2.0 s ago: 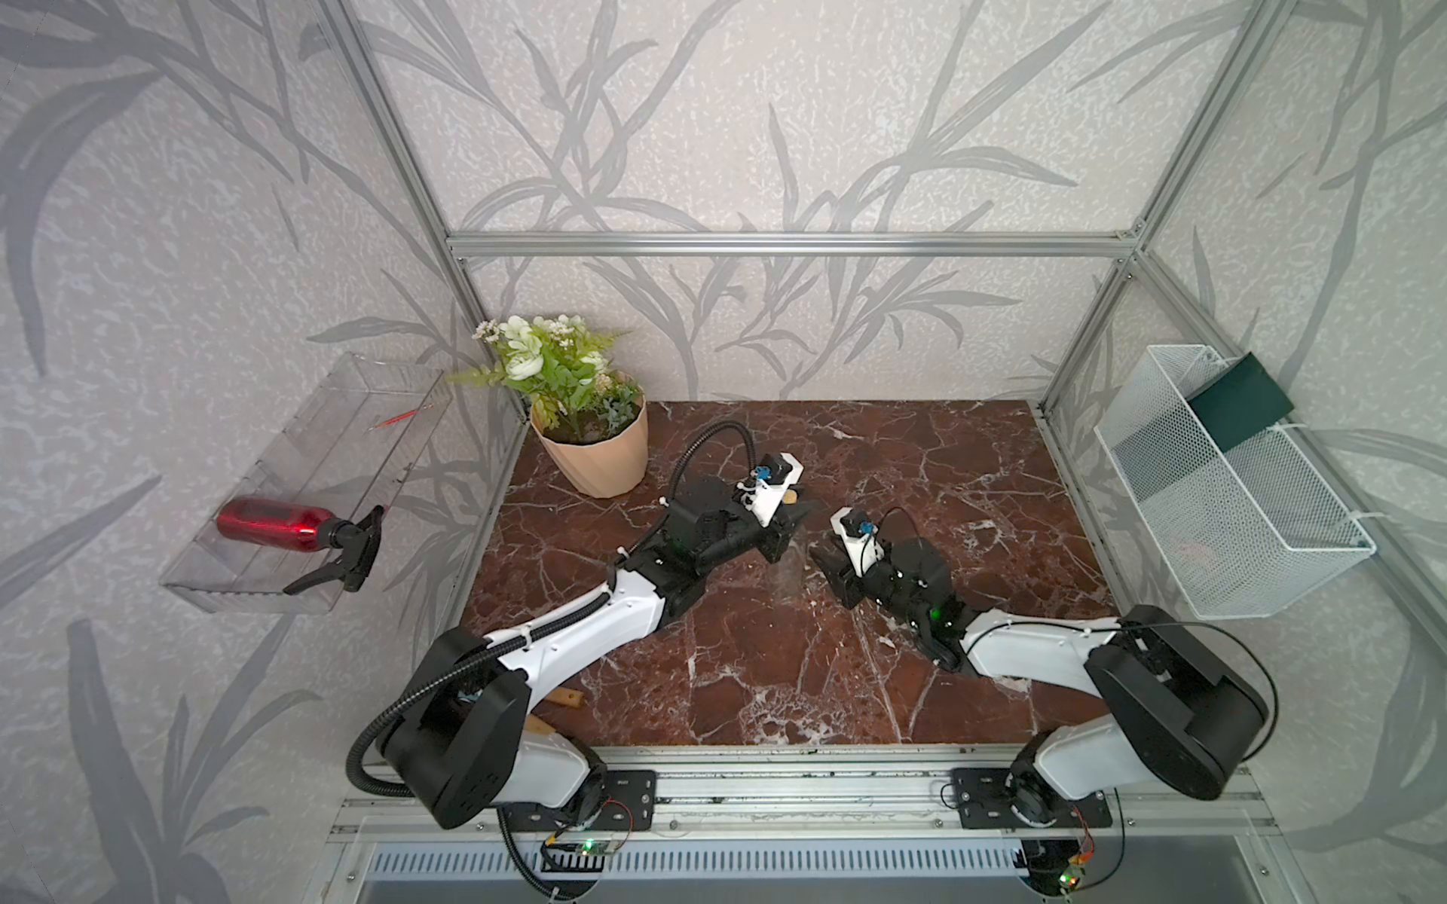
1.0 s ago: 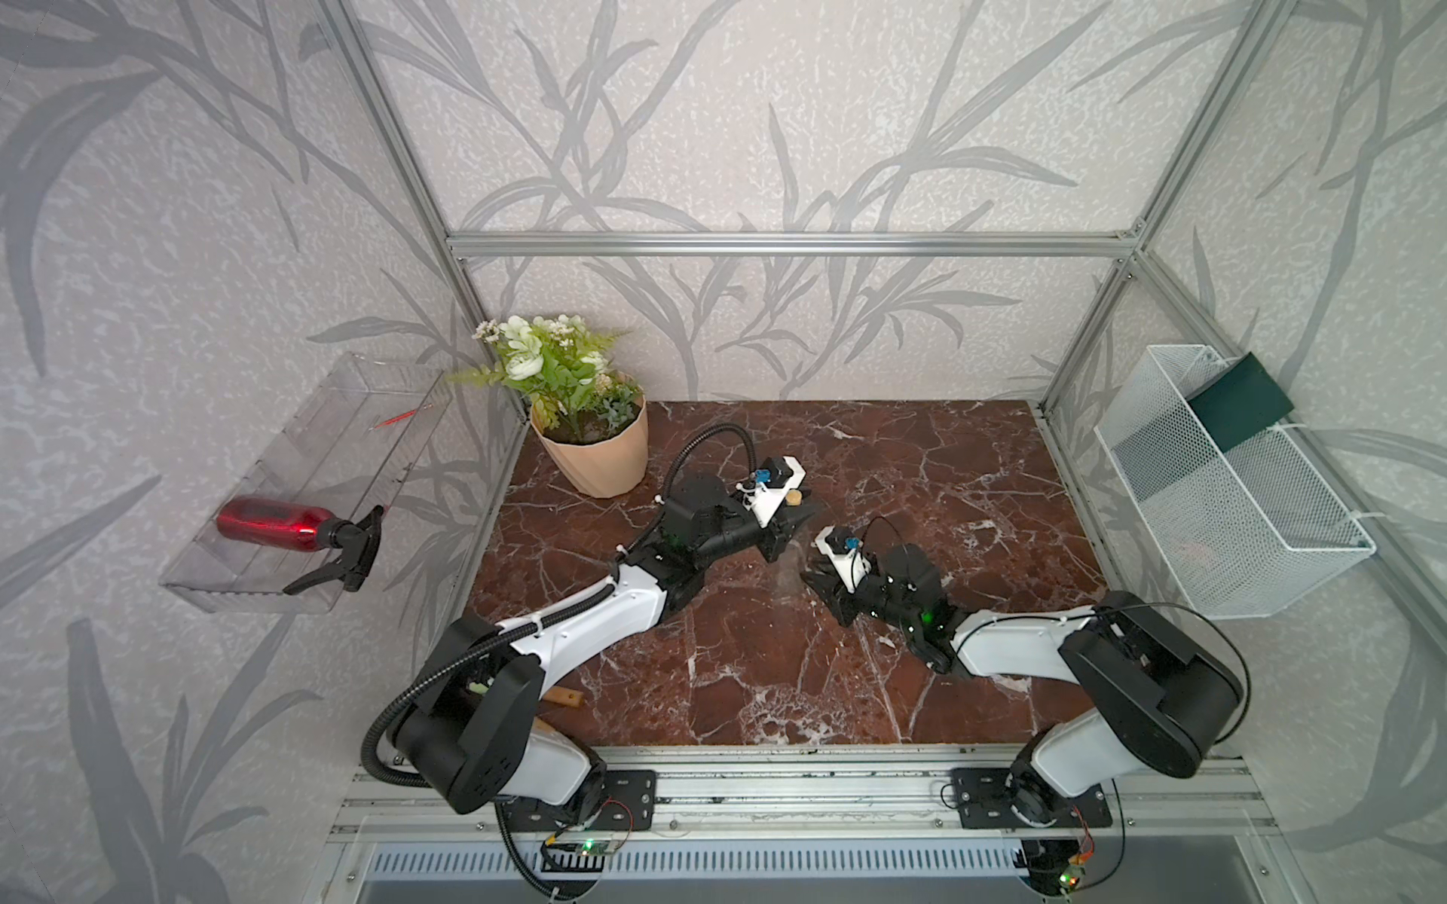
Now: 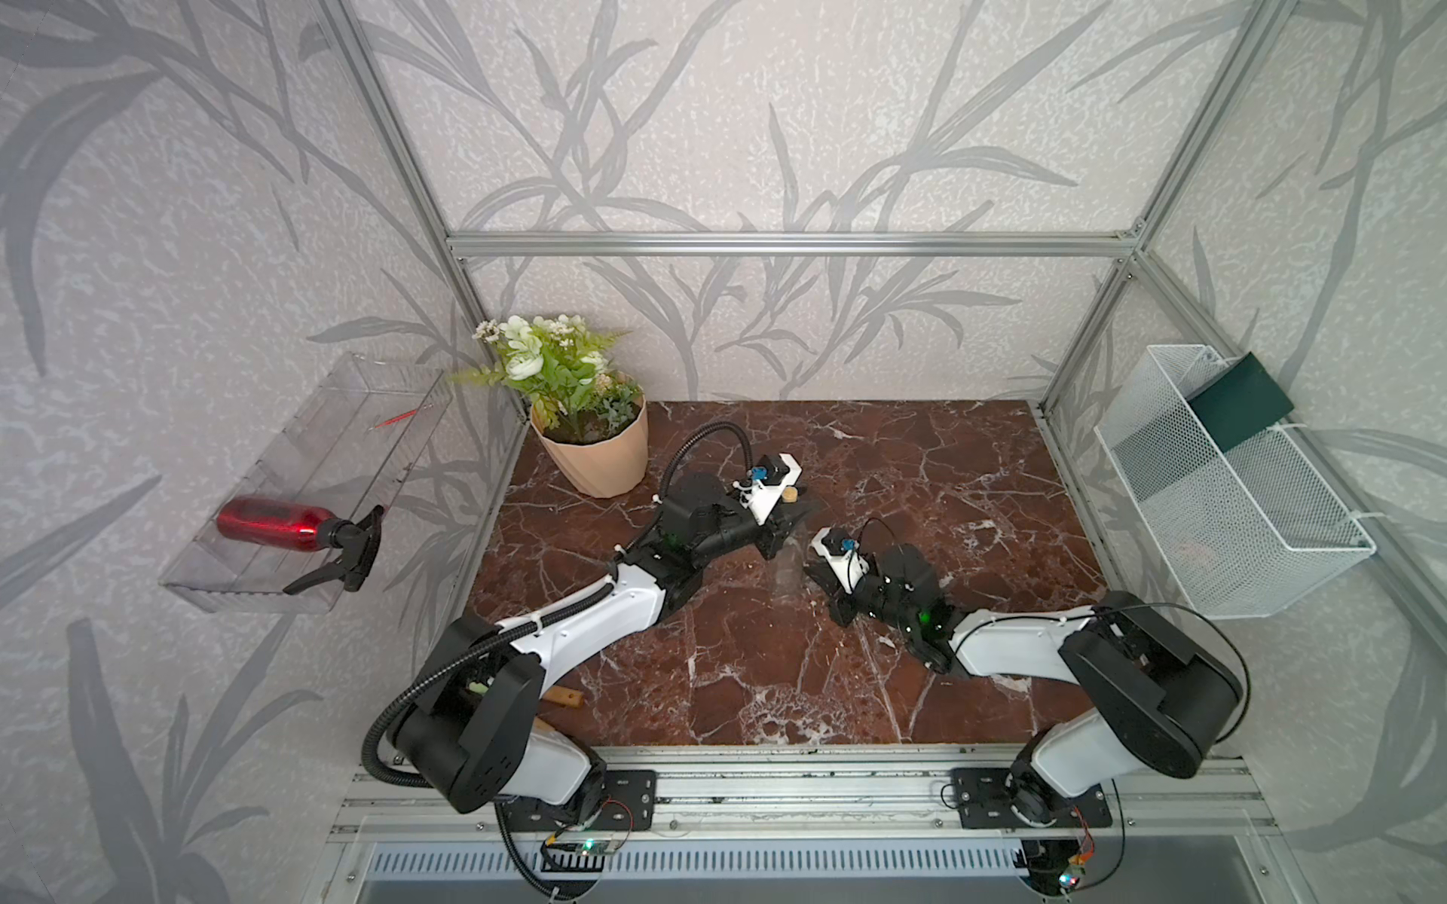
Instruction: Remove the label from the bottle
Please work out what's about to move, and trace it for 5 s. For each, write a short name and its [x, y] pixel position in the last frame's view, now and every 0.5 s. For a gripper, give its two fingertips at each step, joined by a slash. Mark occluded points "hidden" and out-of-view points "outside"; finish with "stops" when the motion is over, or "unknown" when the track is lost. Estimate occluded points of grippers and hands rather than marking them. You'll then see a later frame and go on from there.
small red and white label: hidden hidden hidden hidden hidden hidden hidden [843, 497] [851, 511] [854, 534] [857, 540]
robot's right gripper: [806, 567]/[808, 566] [806, 562]/[807, 560] [808, 546]/[809, 544] [812, 538]/[813, 537] [806, 530]/[808, 529] [807, 524]/[809, 523] [817, 509]/[818, 508] [831, 507]/[832, 506] [859, 519]/[861, 518] [854, 527]/[877, 526] [854, 532]/[884, 531]

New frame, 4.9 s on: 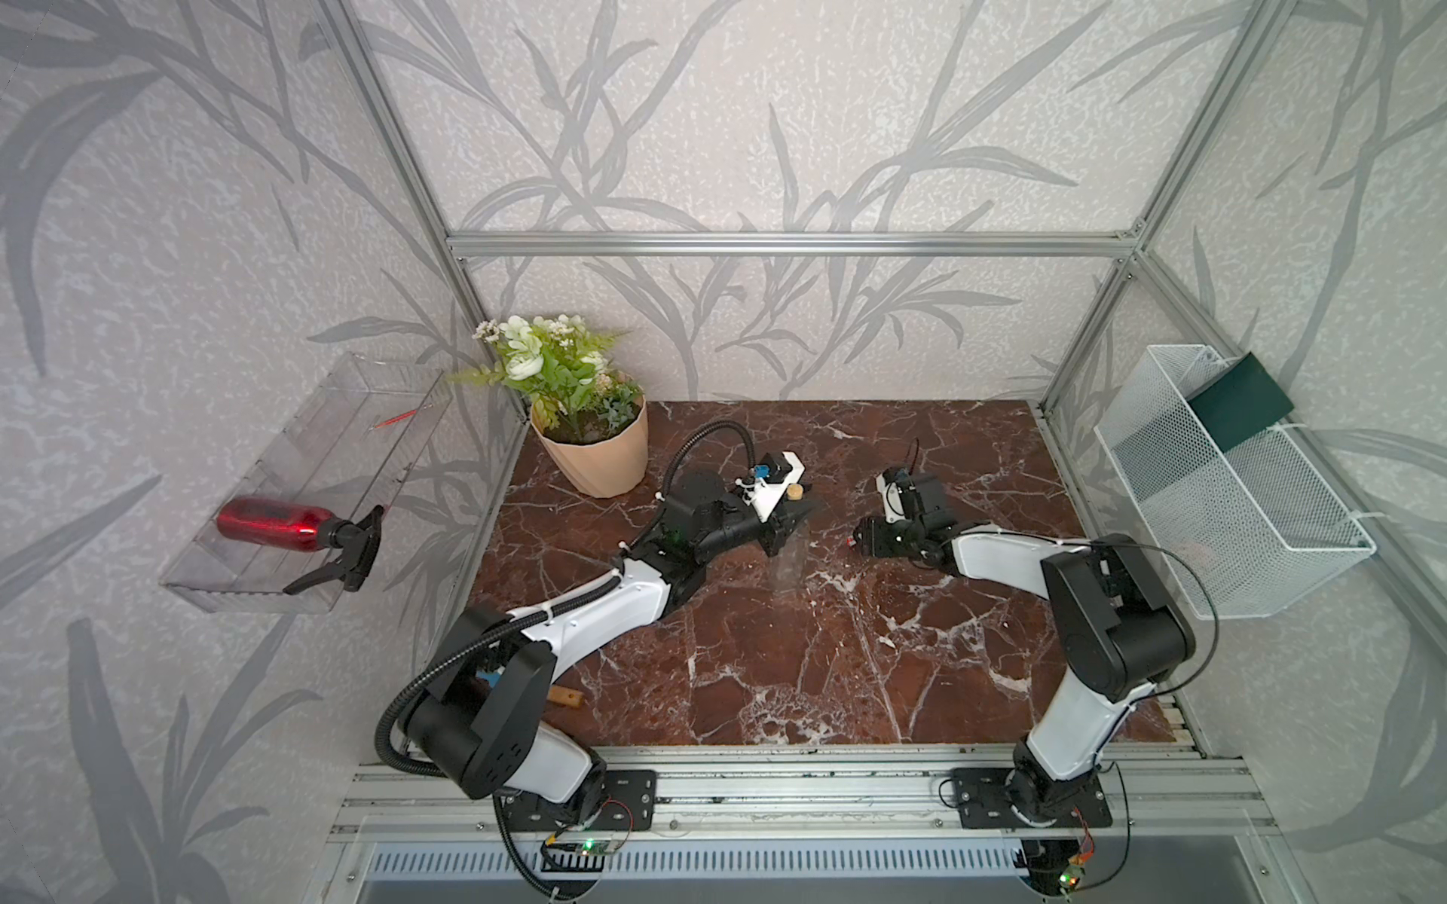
robot's left gripper: [812, 500]/[822, 513] [812, 499]/[822, 512] [811, 496]/[821, 509] [806, 498]/[817, 512] [798, 506]/[813, 524] [790, 511]/[809, 534] [780, 513]/[811, 548] [776, 512]/[810, 549] [770, 507]/[807, 546] stops
robot's right gripper: [854, 534]/[883, 534] [856, 526]/[890, 526] [853, 526]/[887, 526] [839, 521]/[872, 519] [834, 521]/[866, 519] [831, 519]/[863, 517] [828, 520]/[861, 518] [826, 521]/[860, 518] [824, 517]/[858, 514] [822, 517]/[856, 514] [809, 518]/[842, 513]

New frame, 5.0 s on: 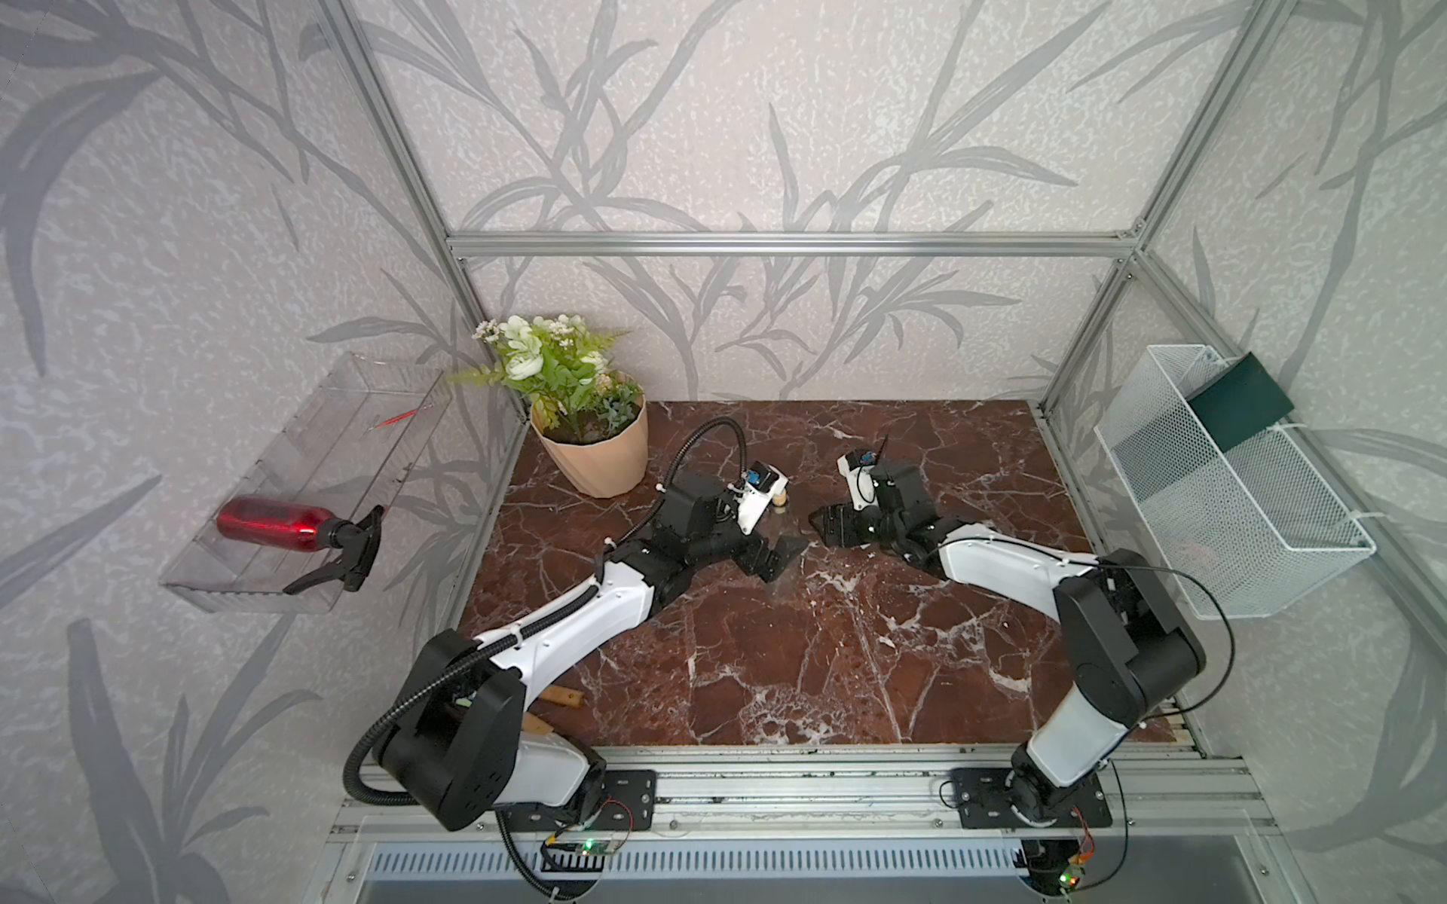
robot's left gripper: [765, 505]/[804, 543] [764, 506]/[803, 545] [764, 506]/[803, 544] [761, 507]/[800, 545] [761, 508]/[800, 546] [757, 507]/[797, 545] [728, 478]/[778, 514] [718, 472]/[771, 506] [721, 476]/[772, 508] [718, 475]/[770, 507] [678, 453]/[736, 472]
robot's right gripper: [809, 518]/[842, 513] [812, 497]/[843, 482] [790, 519]/[814, 492] [770, 521]/[793, 491] [764, 506]/[775, 492] [762, 506]/[771, 494] [770, 497]/[780, 484] [778, 491]/[789, 478] [775, 495]/[797, 473] [769, 501]/[809, 463] [812, 485]/[860, 446]

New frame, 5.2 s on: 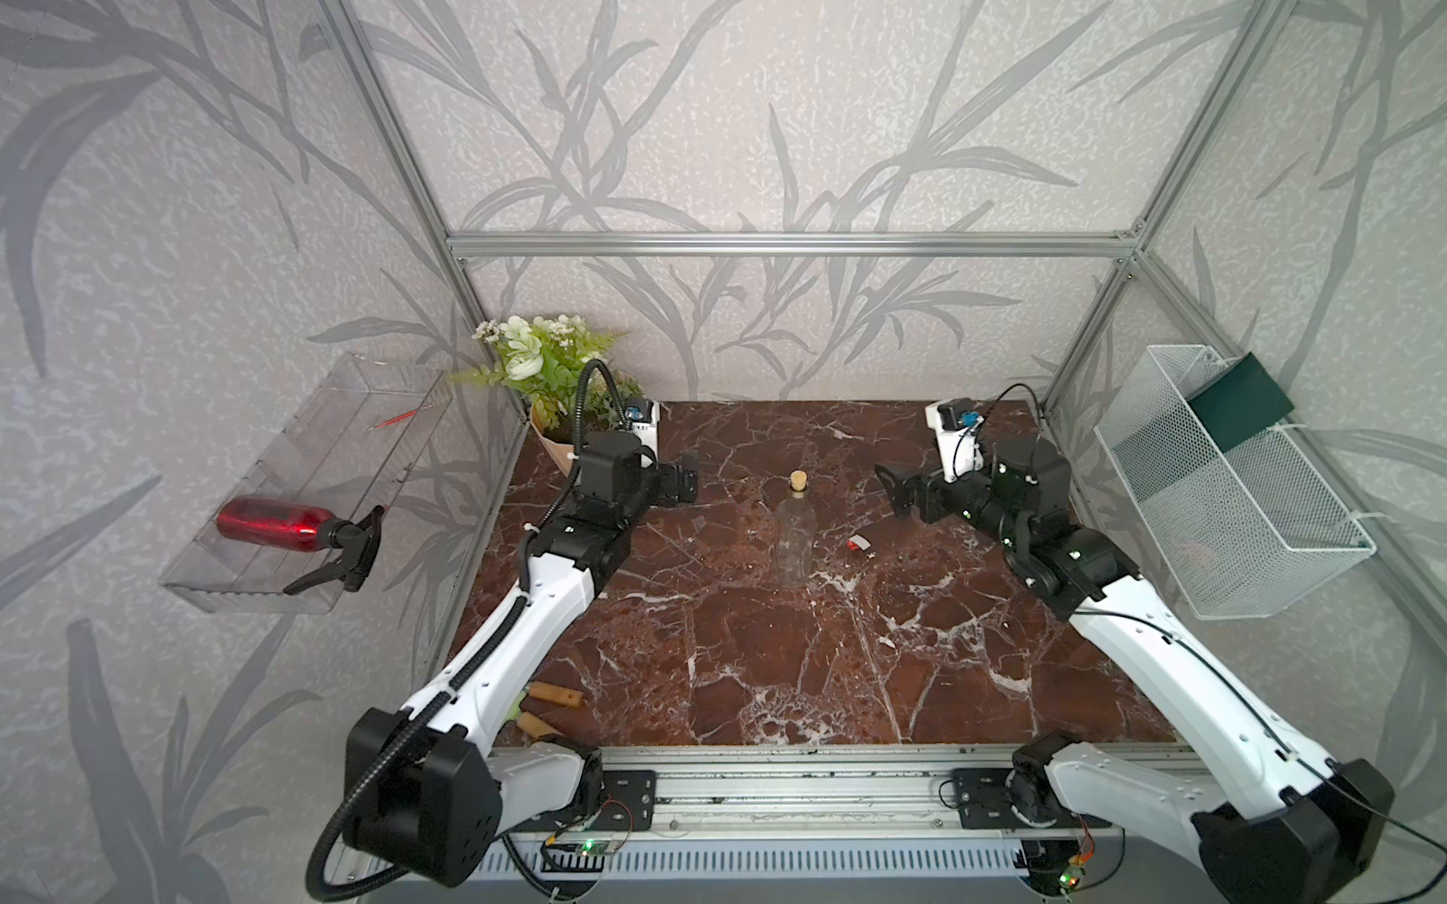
robot's left gripper: [633, 448]/[694, 454] [570, 490]/[628, 480] [556, 532]/[613, 520] [558, 536]/[613, 523] [558, 539]/[614, 526] [558, 539]/[614, 526] [558, 539]/[614, 526] [558, 539]/[614, 526] [559, 540]/[614, 527] [559, 540]/[614, 527] [567, 531]/[622, 522]
robot's right gripper: [876, 467]/[932, 443] [927, 496]/[983, 491] [933, 502]/[988, 498] [948, 515]/[1004, 514] [927, 527]/[978, 521] [922, 526]/[973, 517] stops

